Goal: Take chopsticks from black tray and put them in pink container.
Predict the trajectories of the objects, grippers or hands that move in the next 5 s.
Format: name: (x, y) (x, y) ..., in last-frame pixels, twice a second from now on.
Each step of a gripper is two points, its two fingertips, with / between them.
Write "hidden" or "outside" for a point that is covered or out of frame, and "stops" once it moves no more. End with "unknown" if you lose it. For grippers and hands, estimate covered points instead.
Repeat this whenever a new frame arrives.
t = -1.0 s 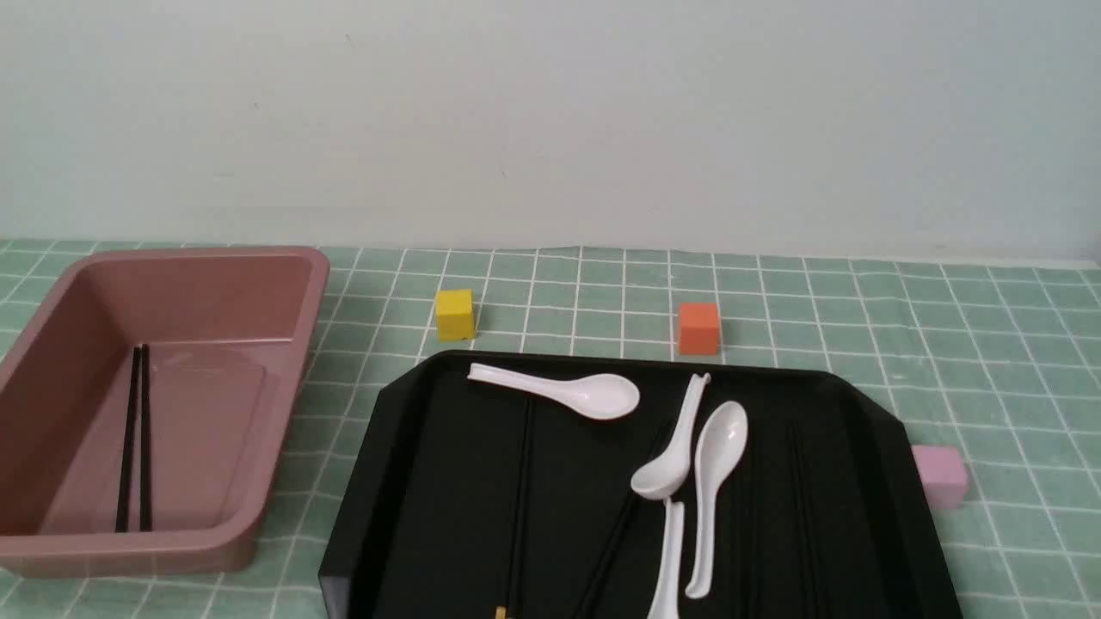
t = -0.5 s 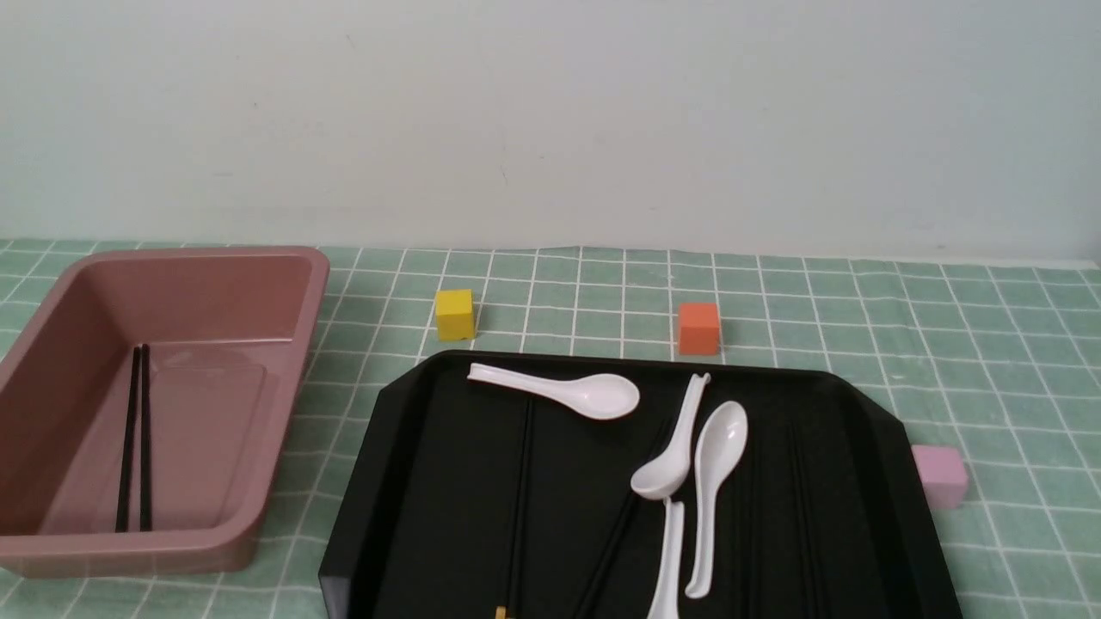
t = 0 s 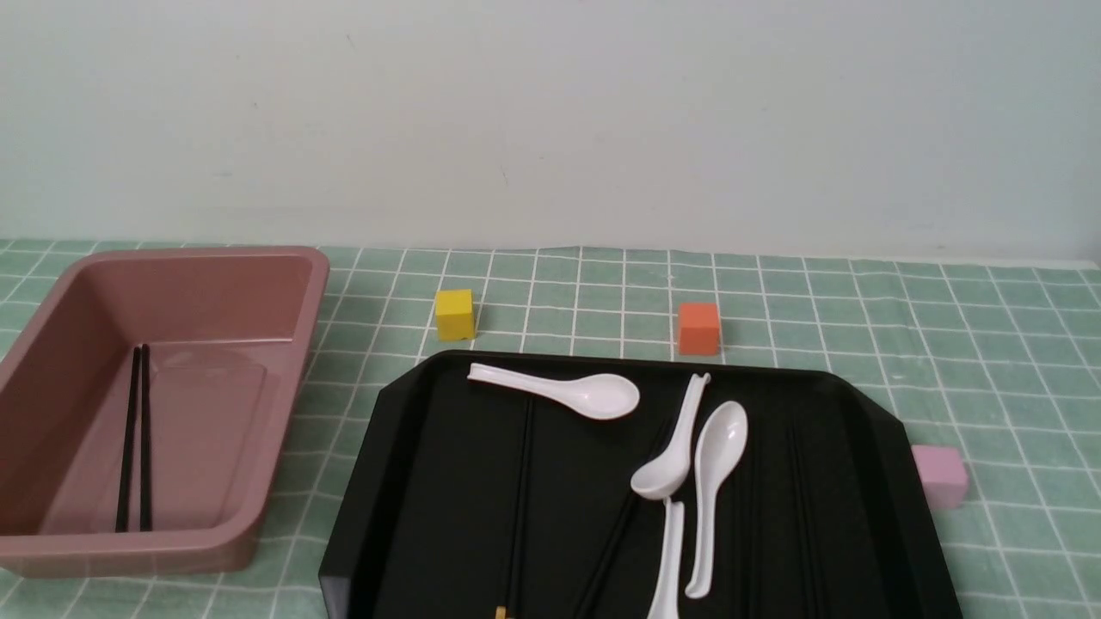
black chopstick with gold band: (516, 512) (516, 512) (516, 512) (516, 512) (516, 512) (516, 512) (516, 512) (510, 506) (480, 476) (377, 448) (226, 420)
black chopstick with gold band: (523, 512) (523, 512) (523, 512) (523, 512) (523, 512) (523, 512) (523, 512) (517, 507) (489, 481) (387, 454) (235, 426)
robot's left gripper: outside outside outside (2, 436)/(2, 436) (270, 595)/(270, 595) (470, 589)/(491, 586) (504, 567)/(551, 564) (498, 581)/(525, 582) (498, 556)/(517, 556) (287, 406)/(311, 402) (158, 390)/(177, 386)

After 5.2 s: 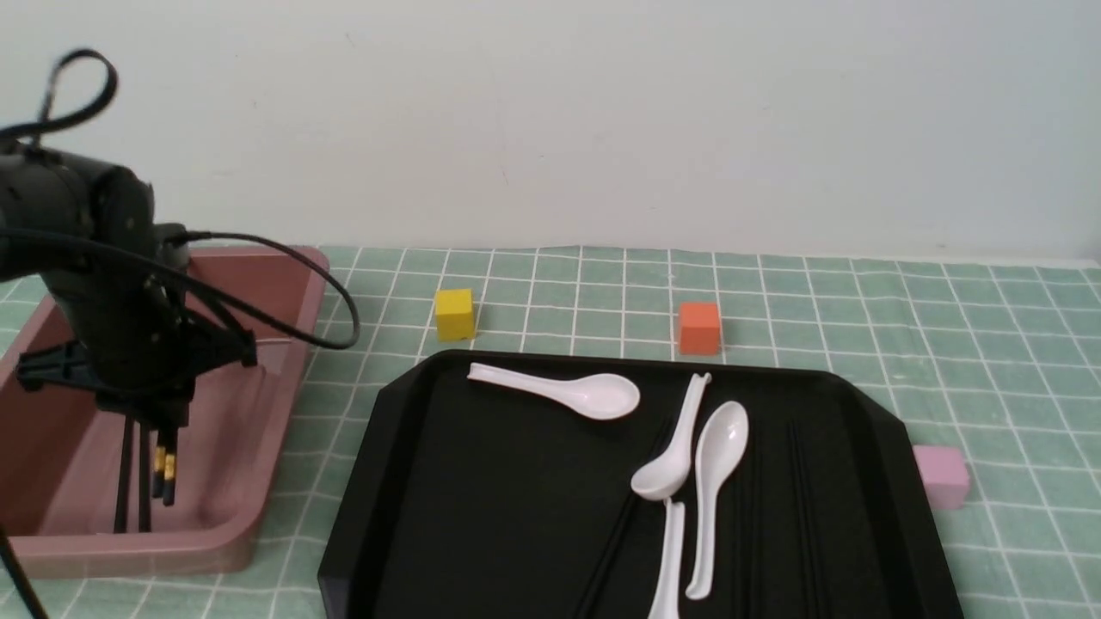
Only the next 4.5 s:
black chopstick with gold band: (165, 409) (164, 439) stops
black chopstick with gold band: (174, 414) (191, 439) stops
robot's left gripper: (161, 417)/(179, 414) (135, 423)/(164, 417) (138, 511)/(138, 511) (79, 594)/(79, 594) outside outside stops

